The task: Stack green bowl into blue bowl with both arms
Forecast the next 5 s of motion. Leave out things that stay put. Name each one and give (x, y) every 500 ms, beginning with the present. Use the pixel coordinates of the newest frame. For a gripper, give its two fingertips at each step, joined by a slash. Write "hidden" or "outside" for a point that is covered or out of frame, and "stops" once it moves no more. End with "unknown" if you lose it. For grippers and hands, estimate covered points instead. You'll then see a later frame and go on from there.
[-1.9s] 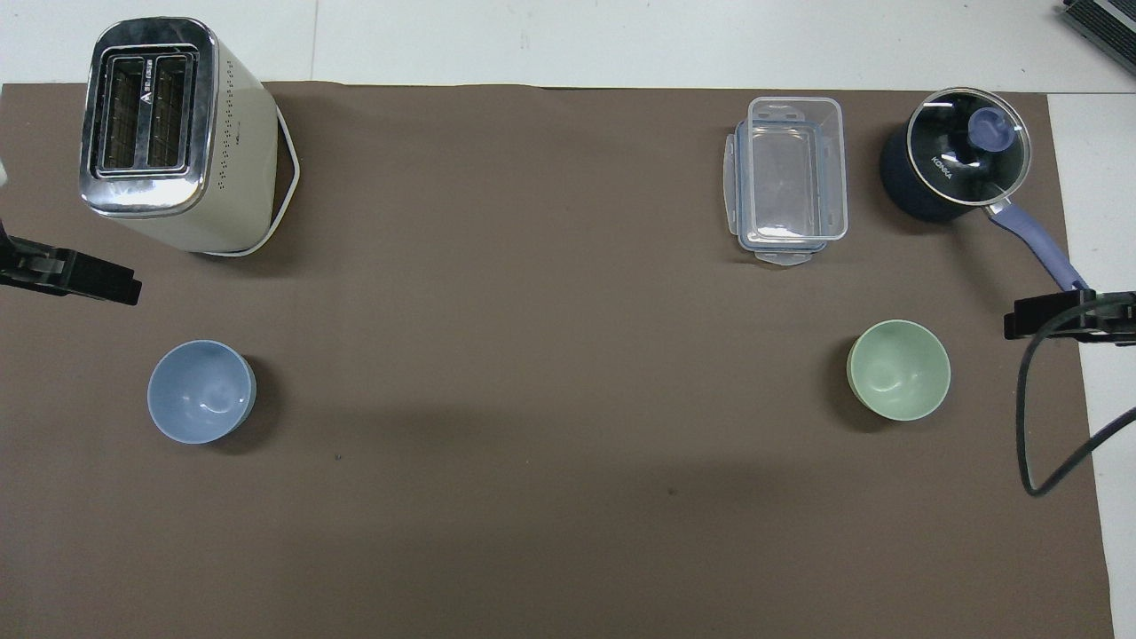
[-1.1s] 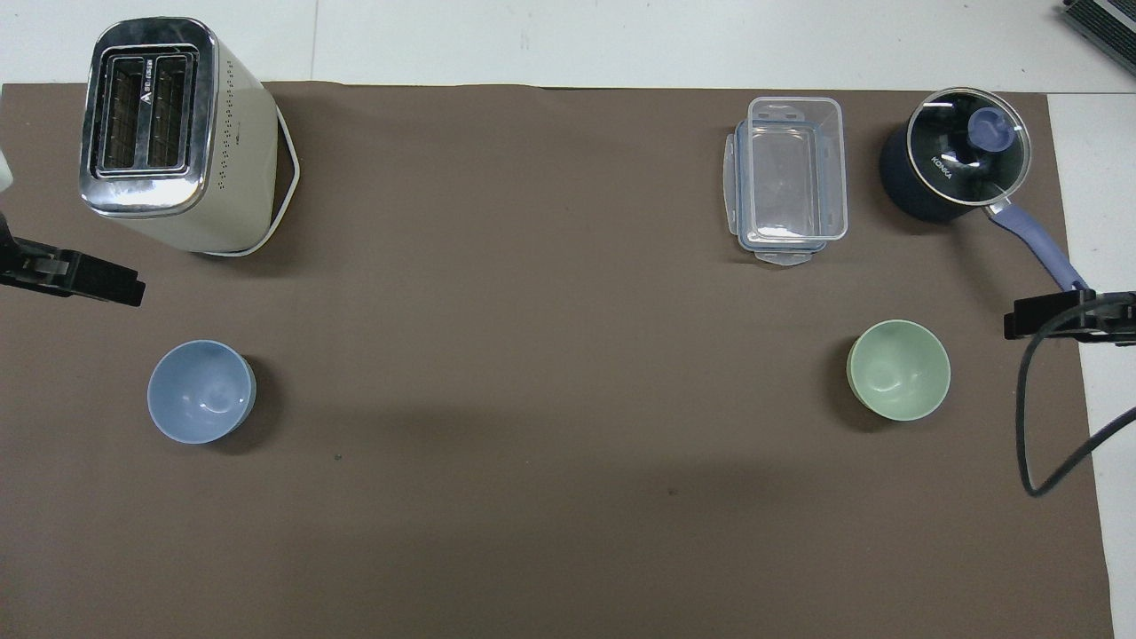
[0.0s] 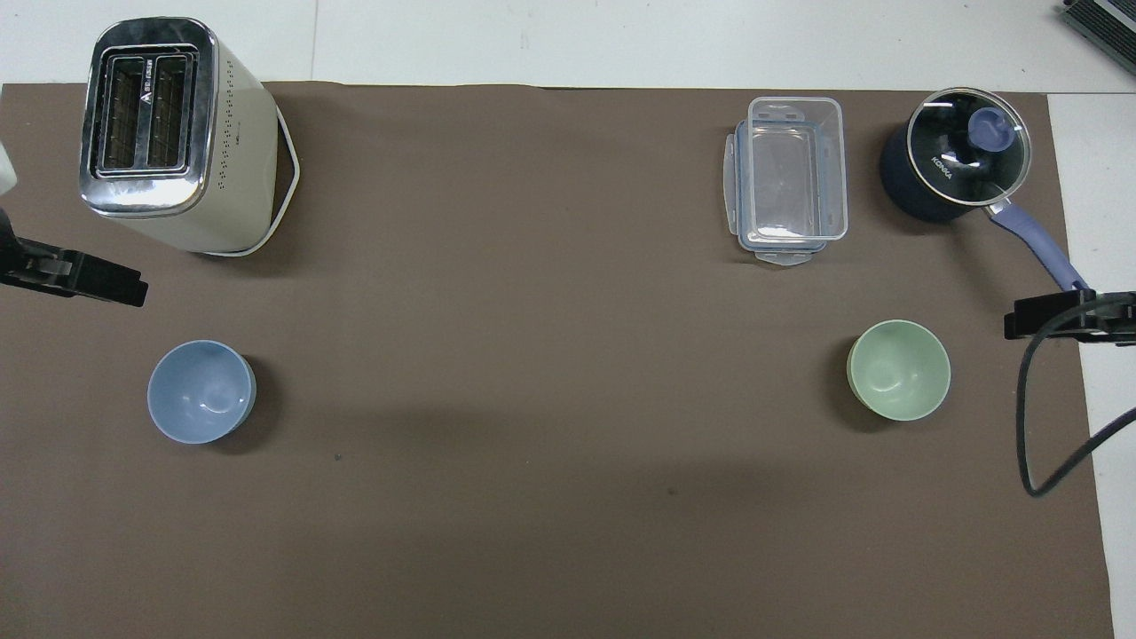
robot's left gripper: (134, 291)/(35, 274) (134, 291)/(35, 274) (134, 291)/(35, 274) (132, 291)/(33, 274) (131, 291)/(31, 274) (129, 295)/(33, 276) (115, 310)/(34, 294) (115, 321)/(48, 312) (115, 346)/(53, 338) (137, 378)/(81, 371) (162, 386)/(115, 382)

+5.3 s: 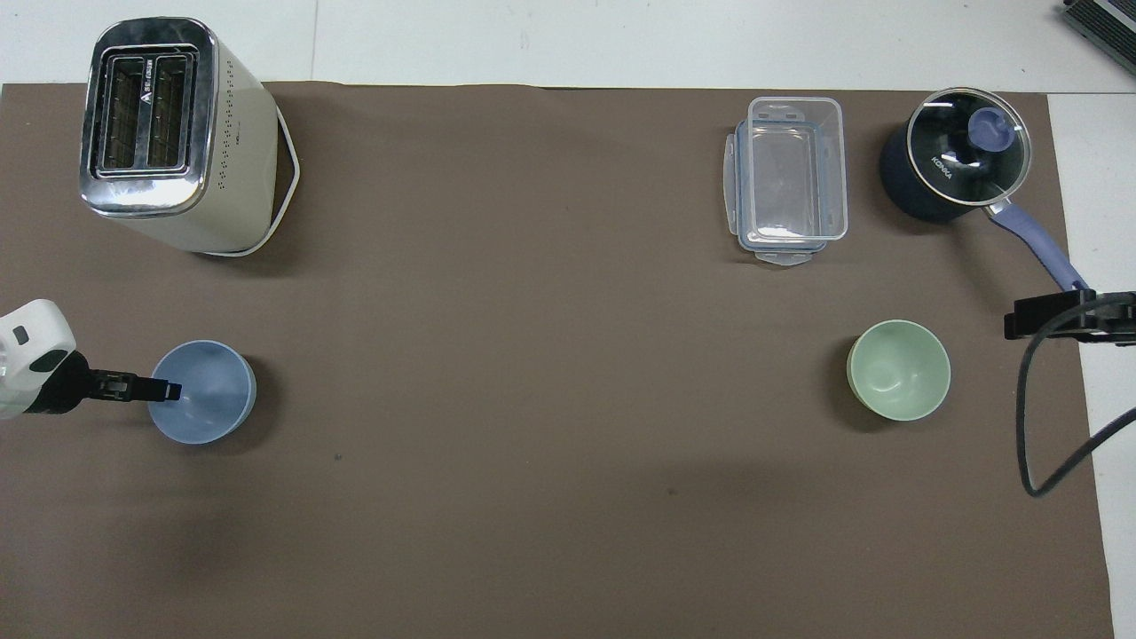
blue bowl: (201, 392) (199, 394) (206, 396) (308, 396) (436, 385) (535, 383) (556, 398) stops
robot's left gripper: (173, 389)/(135, 387) (161, 390)/(159, 390) (163, 388)/(161, 388) (260, 389)/(258, 389) (404, 378)/(401, 378) (491, 378)/(488, 378) (516, 397)/(513, 397) (534, 401)/(491, 404) (477, 375)/(410, 376) (286, 332)/(208, 324) (111, 290)/(16, 272)
robot's right gripper: (1120, 331)/(1014, 325) (1120, 331)/(1014, 325) (1120, 331)/(1014, 325) (1120, 331)/(1014, 325) (1120, 331)/(1014, 325) (1120, 331)/(1014, 325) (1120, 331)/(1014, 325) (1120, 331)/(1014, 325) (1120, 331)/(1015, 325) (1086, 316)/(994, 316) (1005, 311)/(934, 320)

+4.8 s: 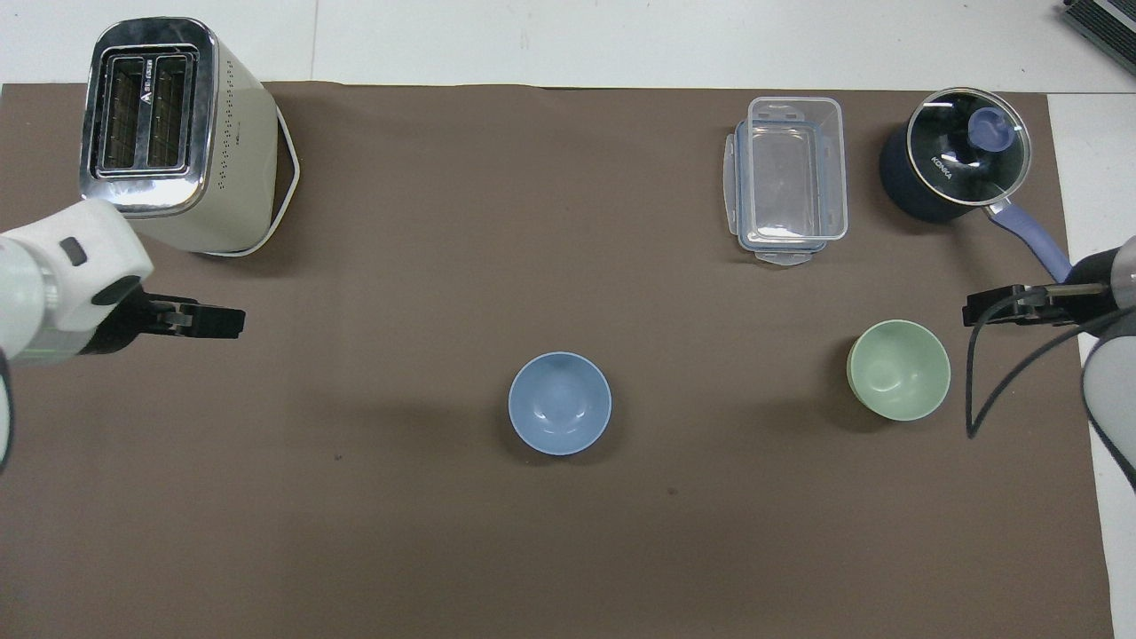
green bowl: (898, 369) (898, 369) (898, 369) (897, 369) (897, 367) (881, 349) (816, 327) (715, 334) (587, 348) (562, 362) (562, 380)
robot's left gripper: (160, 302)/(73, 286) (73, 272)/outside (82, 268)/outside (93, 302)/outside (95, 301)/outside (93, 301)/outside stops
robot's right gripper: (1023, 307)/(947, 313) (991, 339)/(926, 349) (978, 353)/(916, 361) (956, 358)/(923, 363) (944, 358)/(941, 358) (956, 333)/(953, 333) (840, 316)/(837, 316) (727, 330)/(724, 330) (631, 354)/(628, 353) (620, 364)/(617, 363) (621, 383)/(618, 383)

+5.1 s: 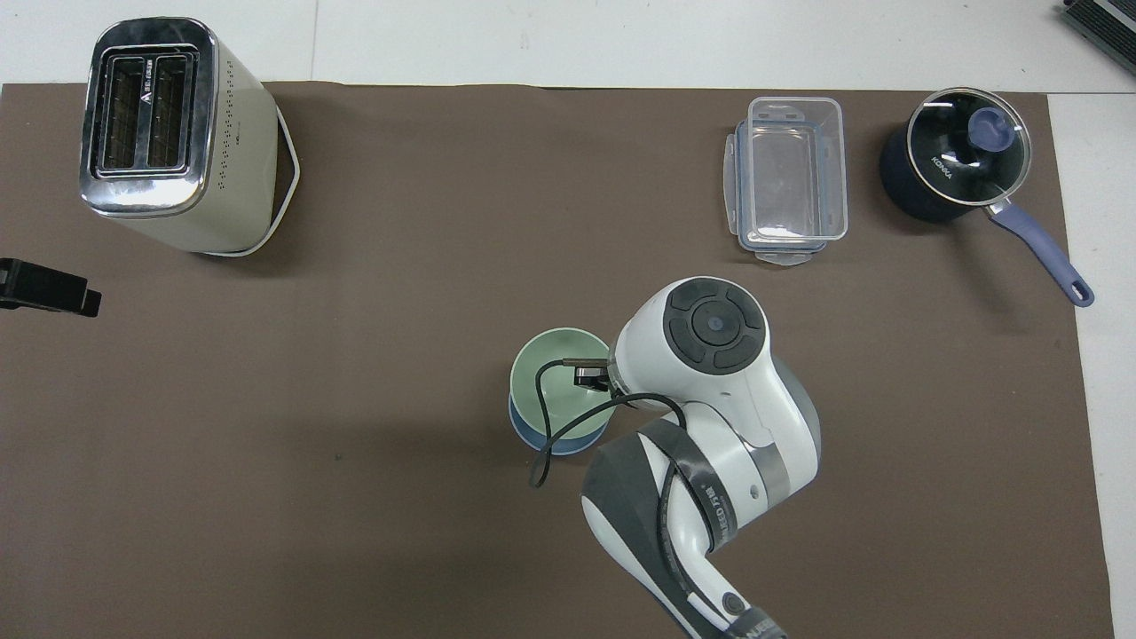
robot's right gripper: (621, 385)/(618, 385) (611, 395)/(608, 394) (613, 397)/(610, 397) (613, 397)/(610, 397) (614, 399)/(611, 399) (626, 398)/(598, 397) (667, 361)/(597, 354) (802, 295)/(726, 282) (924, 288)/(839, 275) (1026, 310)/(938, 298) (1125, 328)/(1022, 314)

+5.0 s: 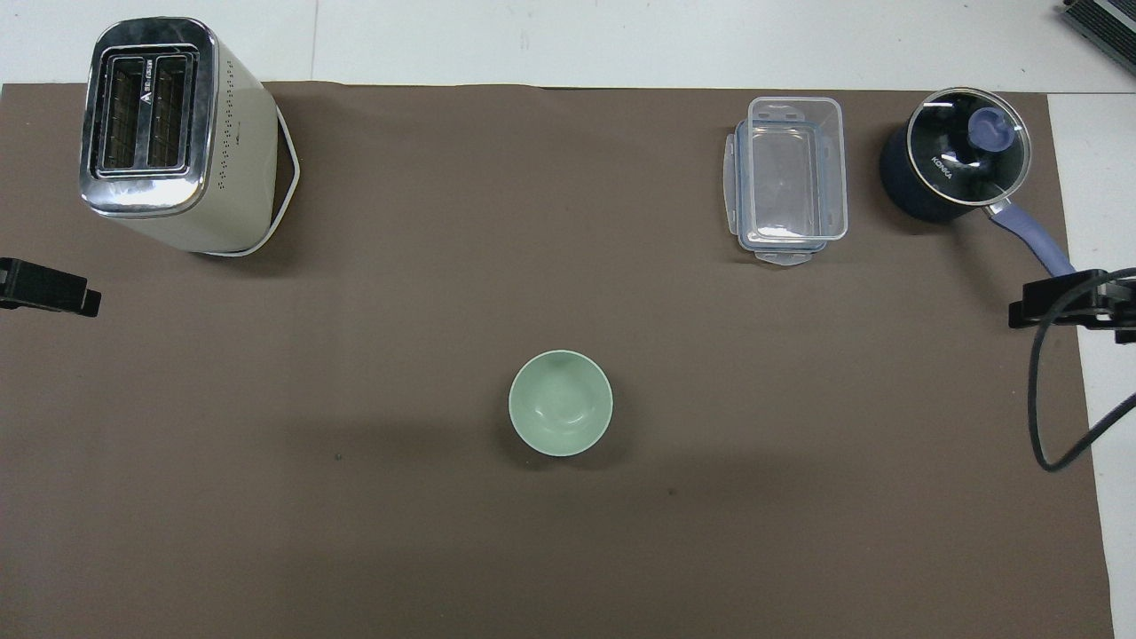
robot's right gripper: (1122, 328)/(1020, 314) outside/(1031, 317) outside/(1059, 308) outside/(1058, 319) outside/(1056, 329) outside/(1052, 333) stops

